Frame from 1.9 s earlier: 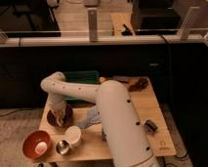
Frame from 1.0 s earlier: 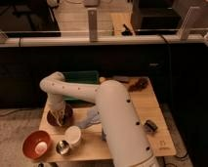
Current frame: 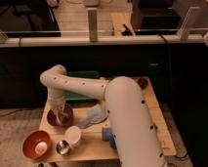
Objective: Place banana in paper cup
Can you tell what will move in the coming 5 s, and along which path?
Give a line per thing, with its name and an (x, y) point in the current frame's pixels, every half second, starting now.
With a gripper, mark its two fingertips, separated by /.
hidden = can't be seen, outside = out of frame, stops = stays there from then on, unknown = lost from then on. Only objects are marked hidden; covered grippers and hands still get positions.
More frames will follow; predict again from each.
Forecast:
banana: (59, 118) (59, 112) (59, 110) stops
robot's right gripper: (59, 115)/(57, 115) (59, 110)/(58, 110) (60, 107)/(58, 107) stops

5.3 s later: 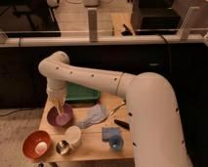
banana: (59, 110) (59, 110) (60, 112) (60, 114) (60, 116) (61, 119) (61, 121) (61, 123) (62, 125) (63, 128) (65, 130)
robot's right gripper: (59, 107)/(58, 107) (59, 107)/(58, 107) (59, 107)/(58, 107) (59, 107)/(58, 107) (59, 107)/(58, 107) (60, 109)/(59, 109) (61, 113)/(59, 113) (61, 116)/(60, 117) (62, 121)/(60, 121) (63, 124)/(61, 125) (64, 125)/(62, 126)

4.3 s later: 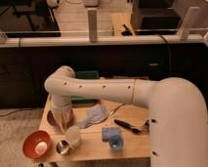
banana: (62, 127) (64, 129) (66, 131) (71, 133) (74, 135) stops
robot's right gripper: (62, 123)/(61, 123) (63, 126)/(62, 126) (65, 126)/(63, 127) (70, 130)/(68, 130) (83, 131)/(71, 136) (87, 128)/(64, 139) (86, 128)/(61, 139) (84, 127)/(59, 140) stops

